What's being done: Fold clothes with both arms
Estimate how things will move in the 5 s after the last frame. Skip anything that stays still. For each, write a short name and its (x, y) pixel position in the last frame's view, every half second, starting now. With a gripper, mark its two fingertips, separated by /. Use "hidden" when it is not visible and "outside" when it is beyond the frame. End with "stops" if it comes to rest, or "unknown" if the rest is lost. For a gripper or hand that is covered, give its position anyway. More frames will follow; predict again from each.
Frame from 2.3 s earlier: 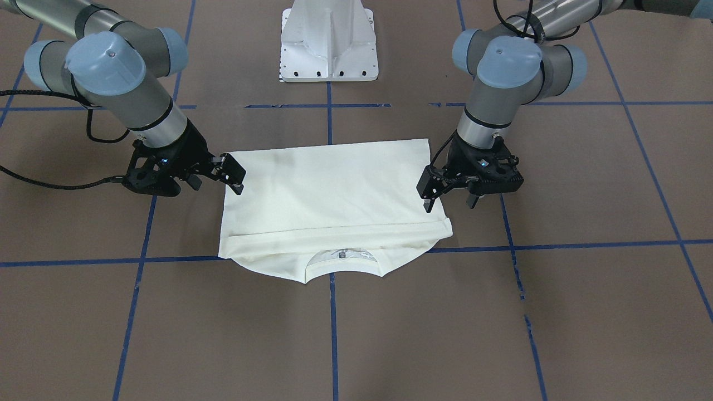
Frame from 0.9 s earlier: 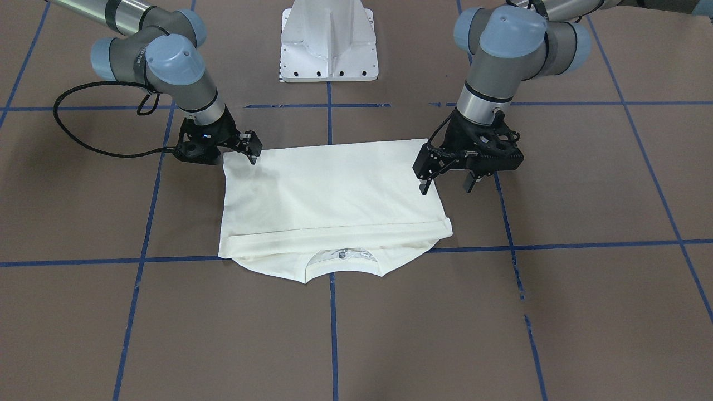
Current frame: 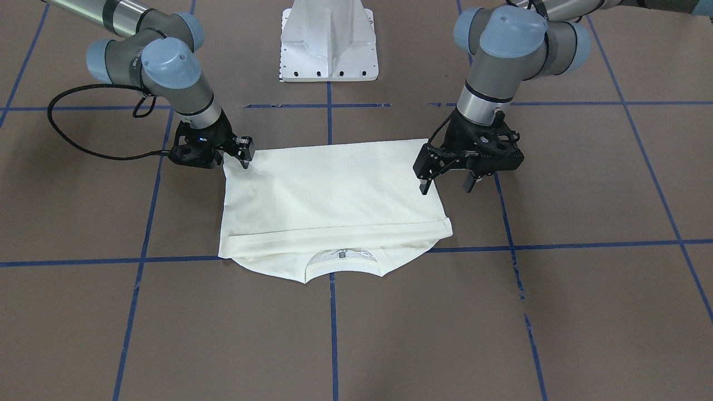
white T-shirt: (334, 208) (316, 196) (298, 184) (286, 167) (275, 149) (270, 138) (270, 138) (269, 138) (269, 140) (268, 142) (280, 159)
robot's left gripper: (465, 191)/(424, 192) (464, 190)/(424, 192) (464, 190)/(423, 192) (464, 190)/(424, 191) (462, 186)/(421, 187) (421, 140)/(386, 143) (389, 112)/(361, 119) (386, 123)/(360, 130) (381, 134)/(367, 138) (373, 136)/(372, 136) (379, 172)/(378, 173)
robot's right gripper: (246, 166)/(222, 163) (229, 164)/(227, 164) (208, 131)/(207, 130) (213, 66)/(212, 66) (228, 42)/(212, 42) (226, 66)/(192, 64) (216, 84)/(182, 84) (218, 92)/(184, 91) stops

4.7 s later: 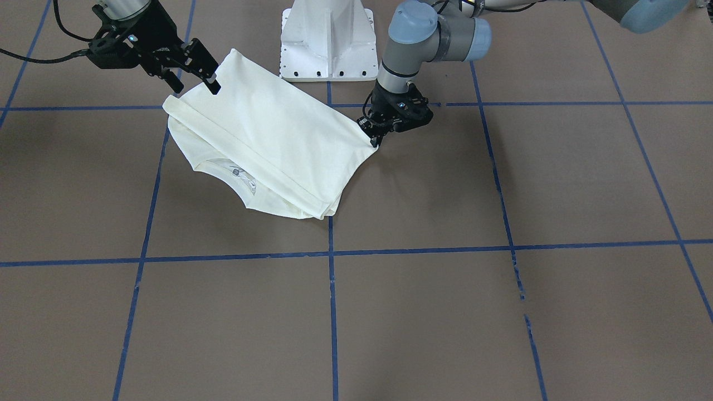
white T-shirt: (267, 143) (290, 171) (313, 200) (333, 226) (336, 229) (340, 233) stops
robot's left gripper: (375, 144)/(374, 145) (384, 203)/(383, 203) (421, 262)/(420, 262) (406, 310)/(405, 310) (409, 321)/(404, 323) (432, 299)/(392, 304) (451, 229)/(408, 231) (452, 177)/(409, 175) (457, 172)/(414, 170) stops
robot's right gripper: (217, 93)/(183, 92) (211, 97)/(177, 95) (207, 108)/(174, 105) (210, 116)/(176, 113) (210, 117)/(177, 114) (224, 131)/(188, 128) (260, 142)/(222, 144) (311, 137)/(271, 146) (327, 138)/(294, 150) (320, 137)/(299, 144) (315, 136)/(301, 141)

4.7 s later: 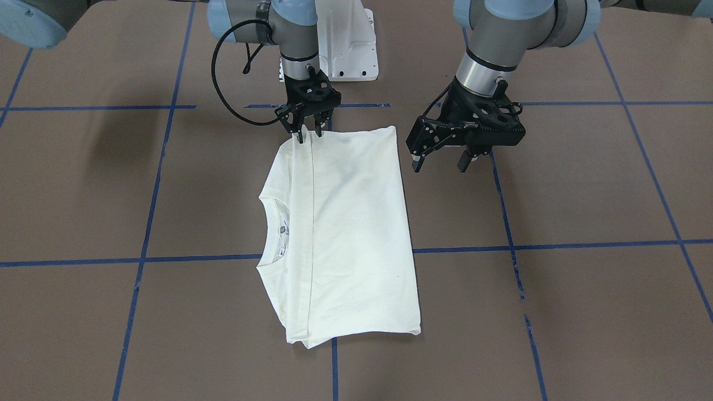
robot's right gripper: (318, 135)/(300, 142) (311, 138)/(304, 141) (307, 142)/(306, 142) (293, 145)/(292, 145) (258, 142)/(257, 142) (260, 140)/(248, 143) (277, 164)/(240, 171) (290, 189)/(251, 196) (284, 187)/(246, 193) (281, 189)/(244, 195) (274, 194)/(237, 200)

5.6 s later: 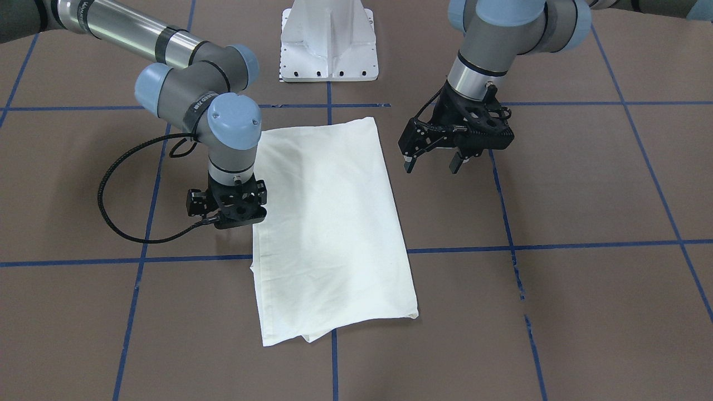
white T-shirt: (329, 231) (329, 231) (329, 231) (329, 231) (329, 231) (329, 231) (329, 231) (329, 231) (330, 227) (332, 221) (334, 216)
robot's left gripper: (451, 171)/(409, 170) (447, 169)/(406, 168) (404, 137)/(370, 141) (379, 114)/(353, 126) (376, 119)/(353, 133) (379, 122)/(359, 134) (376, 121)/(359, 132) (373, 125)/(362, 132) (369, 126)/(368, 126) (370, 112)/(369, 112) (370, 105)/(369, 105)
robot's right gripper: (248, 212)/(207, 219) (255, 214)/(212, 223) (264, 184)/(219, 191) (258, 171)/(213, 176) (258, 169)/(214, 173) (258, 169)/(214, 173) (258, 170)/(214, 174) (258, 169)/(214, 173) (259, 169)/(214, 173) (262, 167)/(218, 169) (278, 146)/(239, 140)

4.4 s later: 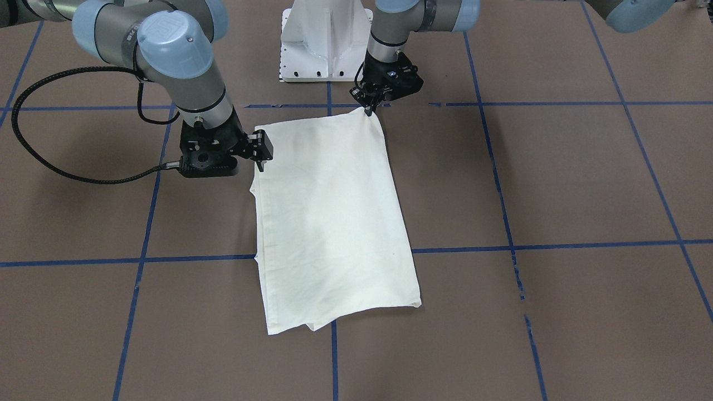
white T-shirt: (332, 222) (334, 217) (334, 216) (334, 216) (334, 216) (334, 216) (334, 216) (334, 216) (334, 216) (333, 215) (332, 207)
robot's right gripper: (260, 168)/(216, 171) (275, 150)/(235, 145) (294, 131)/(261, 120) (293, 129)/(264, 116) (291, 131)/(262, 117) (294, 133)/(264, 119) (293, 133)/(264, 119) (292, 132)/(263, 119) (290, 133)/(264, 120) (285, 131)/(273, 126) (285, 129)/(284, 129)

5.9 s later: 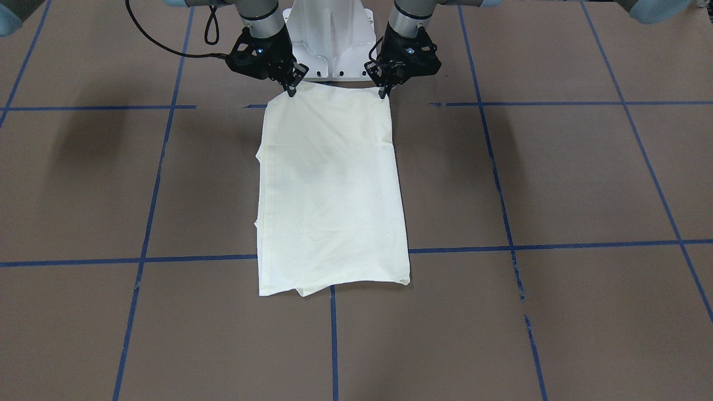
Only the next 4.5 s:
white T-shirt: (331, 192) (327, 170) (326, 179) (325, 193) (324, 203) (324, 206) (324, 211) (323, 216) stops
robot's left gripper: (383, 96)/(382, 97) (377, 77)/(376, 77) (373, 82)/(372, 82) (377, 119)/(376, 119) (371, 167)/(370, 167) (377, 193)/(375, 193) (377, 202)/(376, 203) (375, 211)/(374, 212) (385, 224)/(381, 225) (399, 231)/(368, 239)
robot's right gripper: (292, 95)/(291, 94) (299, 71)/(299, 71) (295, 93)/(294, 93) (281, 142)/(281, 142) (277, 180)/(276, 180) (276, 203)/(275, 203) (266, 215)/(266, 214) (270, 220)/(269, 220) (275, 239)/(266, 233) (269, 249)/(238, 230)

